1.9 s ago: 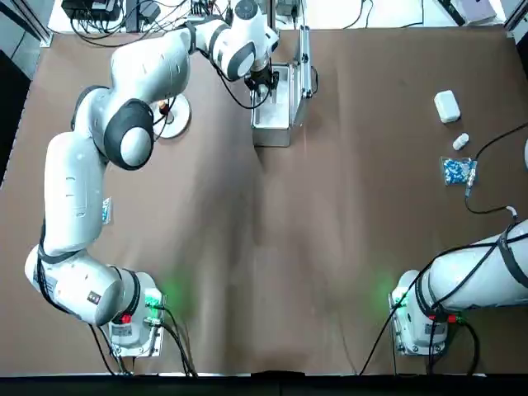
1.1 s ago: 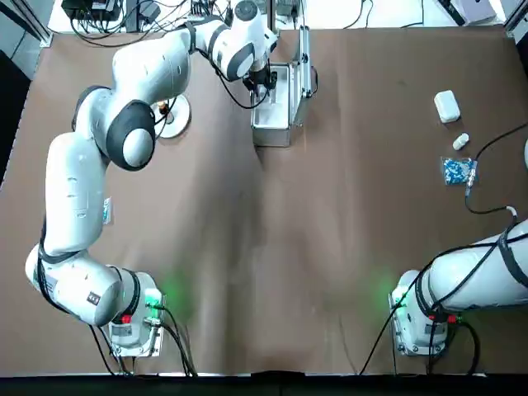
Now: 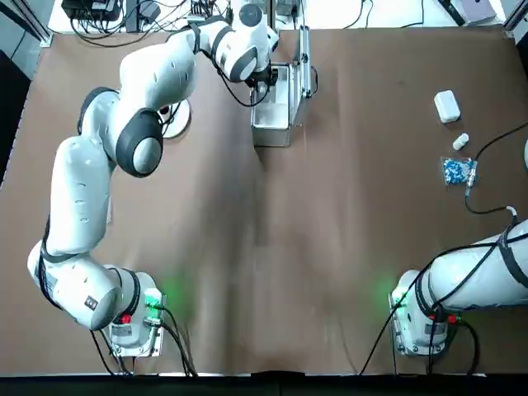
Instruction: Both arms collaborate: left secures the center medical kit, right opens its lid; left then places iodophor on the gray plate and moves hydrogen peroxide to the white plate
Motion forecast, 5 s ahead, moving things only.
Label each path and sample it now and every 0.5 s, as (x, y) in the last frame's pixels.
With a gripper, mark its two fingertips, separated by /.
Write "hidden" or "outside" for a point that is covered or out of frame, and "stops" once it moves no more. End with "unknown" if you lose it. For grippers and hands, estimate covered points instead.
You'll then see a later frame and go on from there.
small white hydrogen peroxide bottle: (263, 92) (264, 90) (264, 88) (253, 72) (240, 55) (220, 45) (187, 37) (154, 35) (130, 54) (117, 79) (111, 92)
left gripper: (268, 87)/(258, 91) (268, 86)/(259, 89) (268, 84)/(259, 88) (257, 69)/(248, 73) (244, 51)/(235, 56) (224, 40)/(214, 46) (188, 31)/(181, 38) (154, 27)/(149, 35) (130, 45)/(125, 52) (116, 70)/(113, 78) (108, 83)/(106, 92)

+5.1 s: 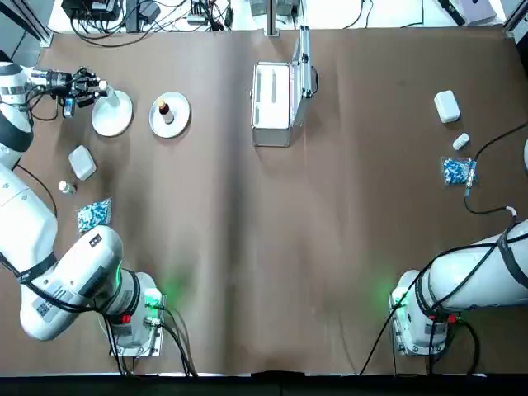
small white hydrogen peroxide bottle: (110, 93) (109, 99) (107, 105) (106, 110) stops
left gripper: (107, 85)/(106, 93) (107, 90)/(106, 99) (106, 97)/(105, 105) (106, 100)/(105, 109) (102, 86)/(101, 103) (98, 67)/(96, 95) (125, 60)/(115, 83) (154, 53)/(136, 71) (175, 49)/(152, 63) outside outside

